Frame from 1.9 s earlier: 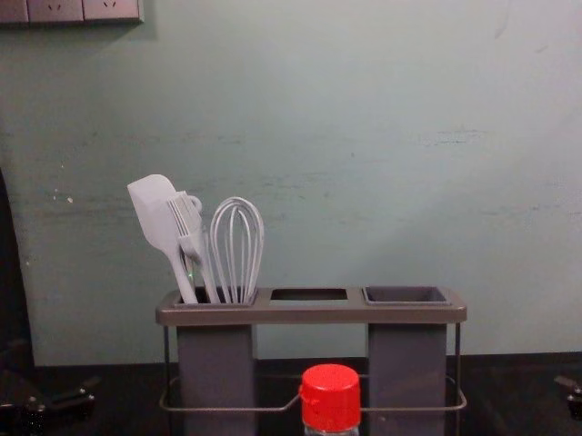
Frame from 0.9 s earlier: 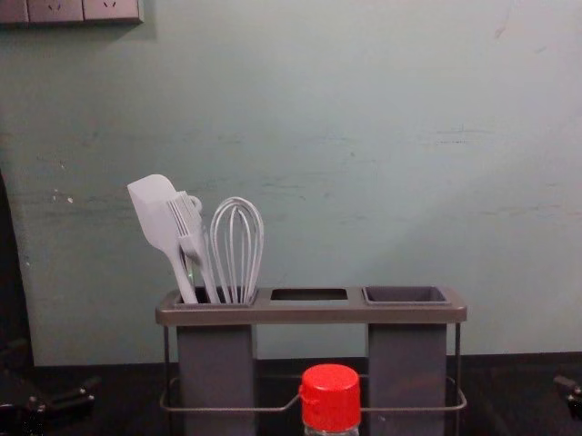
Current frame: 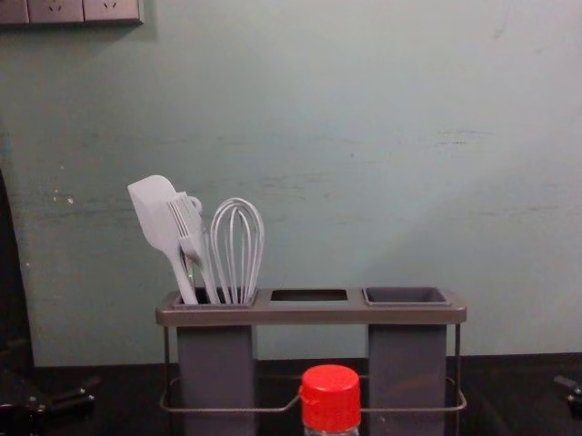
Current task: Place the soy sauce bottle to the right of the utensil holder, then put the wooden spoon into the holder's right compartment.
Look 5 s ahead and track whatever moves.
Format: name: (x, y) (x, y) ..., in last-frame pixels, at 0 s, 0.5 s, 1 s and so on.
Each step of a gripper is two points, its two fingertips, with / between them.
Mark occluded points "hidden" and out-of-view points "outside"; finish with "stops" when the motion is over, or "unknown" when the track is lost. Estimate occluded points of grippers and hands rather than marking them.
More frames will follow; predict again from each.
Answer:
soy sauce bottle with red cap: (331, 409) (331, 409) (331, 409) (331, 409) (331, 409) (331, 409) (331, 409) (331, 409) (328, 411) (330, 407) (361, 365)
robot's right gripper: (564, 389)/outside (574, 359)/outside outside outside (429, 424)/(469, 361) outside/(367, 370) outside/(336, 379) outside/(331, 383) (297, 422)/(321, 396) (298, 417)/(322, 389) (330, 297)/(353, 274)

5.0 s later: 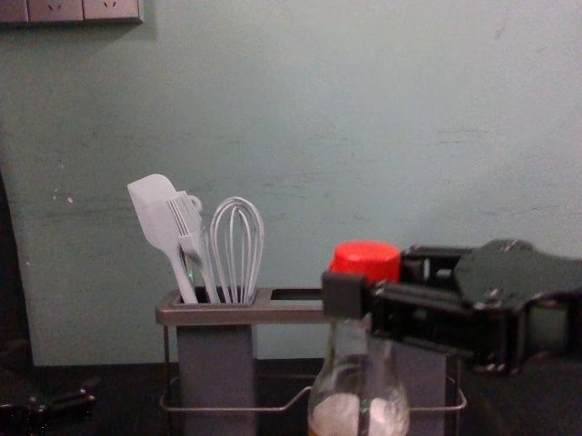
soy sauce bottle with red cap: (361, 365) (464, 337) (534, 346) (570, 360) (549, 359) (528, 358) (519, 365) (521, 373) stops
robot's right gripper: (330, 297)/(353, 274) (429, 225)/(446, 208) (551, 224)/(566, 209) outside (546, 251)/(564, 240) (512, 267)/(531, 257) (501, 285)/(520, 274) (503, 303)/(521, 292) (502, 304)/(523, 291) (491, 310)/(532, 285) (491, 305)/(538, 276)

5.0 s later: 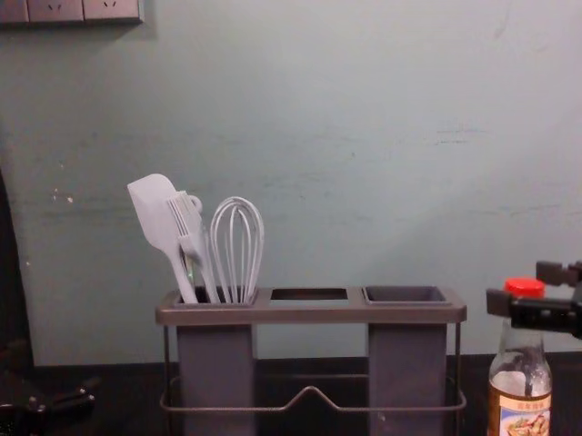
robot's right gripper: (491, 305)/(538, 276) (505, 237)/(553, 204) (487, 249)/(532, 207) (382, 427)/(444, 366) outside outside outside outside outside outside outside

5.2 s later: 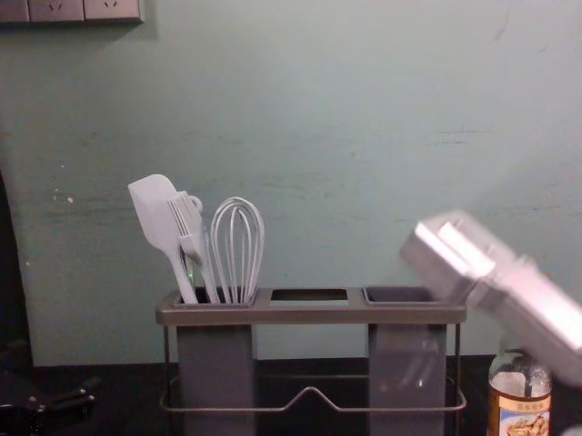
wooden spoon: hidden hidden hidden (412, 116) (361, 139) (362, 155) (363, 169) (361, 182) (358, 195) (373, 195) (384, 200)
robot's right gripper: outside (348, 361)/(411, 323) (334, 92)/(410, 72) (317, 10)/outside (272, 69)/(341, 52) (292, 95)/(355, 75) (297, 109)/(357, 87) (294, 121)/(352, 100) (292, 141)/(349, 120) (310, 138)/(369, 116) (331, 140)/(392, 118)

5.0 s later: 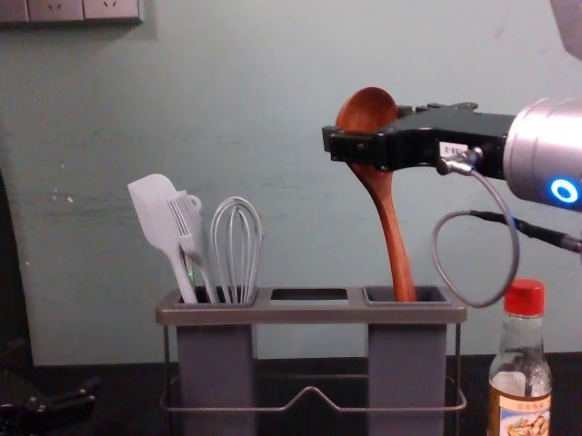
wooden spoon: (384, 200) (395, 236) (390, 274) (380, 302) stops
robot's right gripper: (331, 140)/(392, 118) (346, 175)/(406, 154) (343, 212)/(403, 192) (339, 213)/(407, 190) (342, 193)/(415, 166) (384, 142)/(465, 117) (437, 169)/(527, 145) (487, 298)/(577, 279) (533, 395)/outside (533, 422)/outside (532, 421)/outside

